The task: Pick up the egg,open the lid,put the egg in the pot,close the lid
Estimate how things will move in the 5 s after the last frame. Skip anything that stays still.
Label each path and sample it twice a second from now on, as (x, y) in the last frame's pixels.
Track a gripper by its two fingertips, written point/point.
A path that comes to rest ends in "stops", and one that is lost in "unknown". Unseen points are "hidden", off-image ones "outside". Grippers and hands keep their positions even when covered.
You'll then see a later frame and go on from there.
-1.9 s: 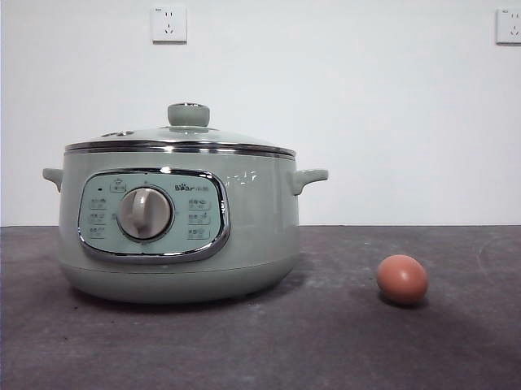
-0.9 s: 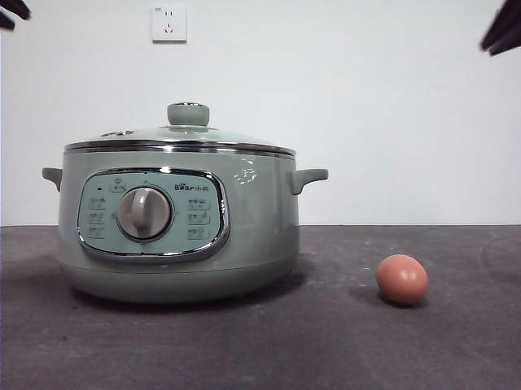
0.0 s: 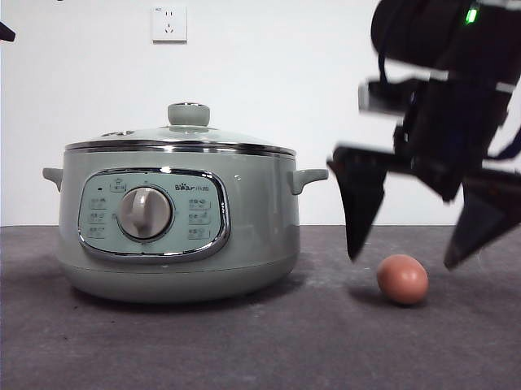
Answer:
brown egg: (401, 280) (406, 277) (443, 189) (462, 138) (461, 129) (393, 85) (317, 35) hidden hidden hidden hidden
glass pot lid with knob: (181, 135) (181, 135) (181, 135) (181, 135) (179, 132) (177, 128) hidden hidden hidden (97, 23) (147, 80)
left gripper: (15, 38)/(61, 0) (14, 40)/(61, 1) (88, 48)/(133, 11) (150, 89)/(194, 68) (167, 119)/(209, 112) (164, 112)/(204, 106) outside outside outside outside (138, 55)/(181, 53)
right gripper: (353, 260)/(448, 267) (387, 290)/(433, 289) (423, 200)/(471, 203) (441, 148)/(491, 154) (440, 139)/(489, 146) (373, 90)/(416, 103) (253, 89)/(291, 106) (172, 195)/(214, 202) (186, 165)/(237, 172) (217, 89)/(276, 97) outside

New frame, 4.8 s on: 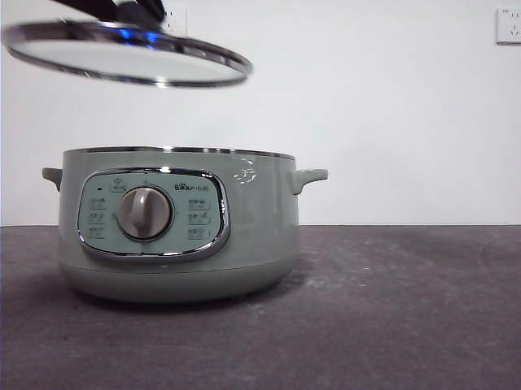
glass pot lid with knob: (128, 50) (172, 116) (180, 133) stops
left gripper: (118, 20)/(163, 19) (163, 99)/(204, 96) (170, 119)/(210, 116) (162, 108)/(224, 98) outside outside outside outside outside outside outside
right gripper: outside outside outside outside outside (495, 0)/(500, 2) (497, 27)/(504, 34) (497, 28)/(504, 35) (497, 28)/(504, 36) (497, 28)/(504, 35) outside

